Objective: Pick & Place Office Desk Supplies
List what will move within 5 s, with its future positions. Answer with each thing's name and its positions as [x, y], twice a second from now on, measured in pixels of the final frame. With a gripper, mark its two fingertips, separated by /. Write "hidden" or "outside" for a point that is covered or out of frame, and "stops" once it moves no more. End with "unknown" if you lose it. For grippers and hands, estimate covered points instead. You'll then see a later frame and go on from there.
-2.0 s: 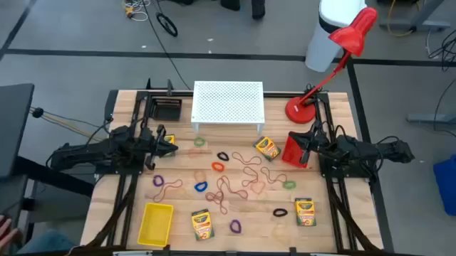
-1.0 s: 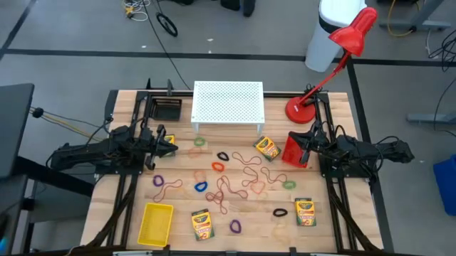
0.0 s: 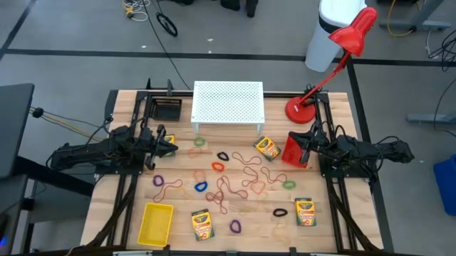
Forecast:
robot's left gripper: [178, 148]/[178, 148] [178, 148]/[178, 148] [178, 146]/[178, 147] [176, 149]/[176, 149] [181, 145]/[181, 145] [184, 138]/[184, 139] stops
robot's right gripper: [289, 134]/[289, 133] [289, 133]/[289, 133] [289, 134]/[289, 133] [289, 133]/[289, 133] [293, 128]/[293, 128] [288, 126]/[288, 126] [266, 139]/[266, 139] [267, 153]/[267, 152] [289, 195]/[290, 193] [303, 208]/[304, 202] [302, 209]/[302, 203]

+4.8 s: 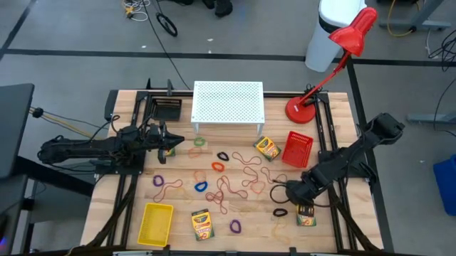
yellow crayon box: [305, 212] [305, 215] [297, 215] [281, 203] [265, 191] [253, 185] [251, 187] [252, 188] [252, 189] [252, 191] [252, 193]
robot's right gripper: [303, 204]/[304, 198] [302, 208]/[302, 206] [296, 205]/[296, 205] [293, 189]/[293, 189] [282, 183]/[282, 183] [271, 181]/[271, 181] [253, 171]/[253, 171] [250, 168]/[251, 164] [250, 173]/[250, 168] [250, 177]/[250, 172] [250, 180]/[251, 173]

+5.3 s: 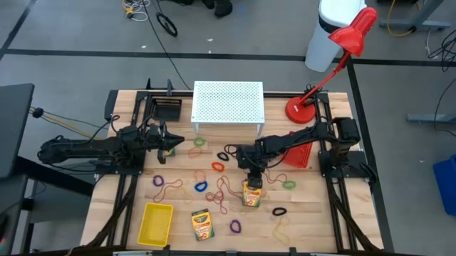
robot's right gripper: [251, 182]/[251, 178] [250, 179]/[250, 179] [251, 178]/[251, 178] [250, 180]/[250, 180] [250, 181]/[250, 181] [249, 185]/[249, 185] [249, 184]/[249, 184] [247, 187]/[250, 177] [247, 201]/[252, 183] [248, 198]/[251, 188] [249, 195]/[250, 190]

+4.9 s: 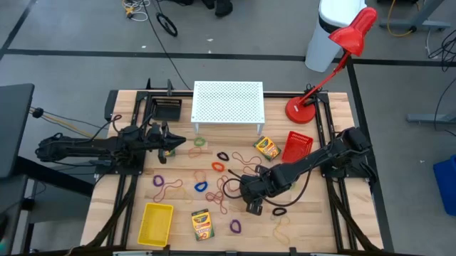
yellow crayon box: [252, 191] [275, 169] [299, 148] [302, 138] stops
robot's right gripper: [249, 196]/[250, 190] [262, 183]/[263, 177] [296, 149]/[297, 144] [301, 141]/[302, 136] [302, 139]/[303, 134] [302, 139]/[303, 135] [301, 139]/[302, 135] [301, 139]/[303, 135] [302, 138]/[305, 129] [303, 127]/[307, 119] [281, 125]/[282, 124]

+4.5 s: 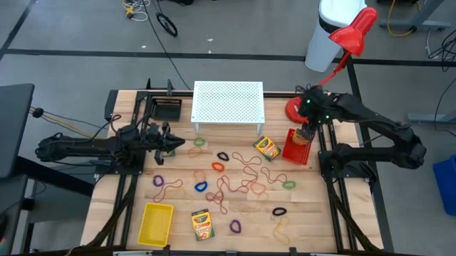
robot's left gripper: [185, 140]/[185, 142] [187, 140]/[187, 140] [198, 153]/[198, 153] [204, 170]/[204, 171] [199, 191]/[201, 195] [197, 186]/[201, 194] [203, 184]/[205, 192] [202, 185]/[202, 191] [201, 187]/[201, 191] [205, 192]/[205, 193] [206, 196]/[206, 197]
robot's right gripper: [303, 127]/[307, 119] [281, 125]/[282, 124] [261, 146]/[261, 146] [254, 158]/[254, 157] [256, 161]/[256, 160] [255, 160]/[255, 159] [254, 163]/[254, 162] stops

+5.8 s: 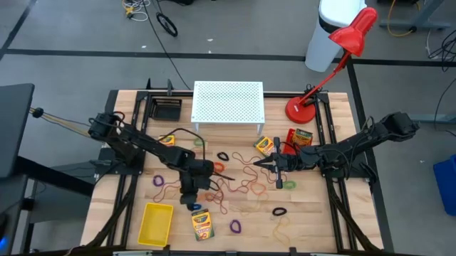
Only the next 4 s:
blue hair tie: [195, 206] [196, 178] hidden hidden hidden hidden [164, 112] stops
robot's left gripper: [193, 209]/[193, 210] [197, 181]/[197, 182] [181, 144]/[181, 145] [163, 116]/[164, 116] [163, 111]/[164, 111] [163, 110]/[166, 111] [167, 112]/[167, 112] [199, 127]/[199, 128] [218, 150]/[218, 150]

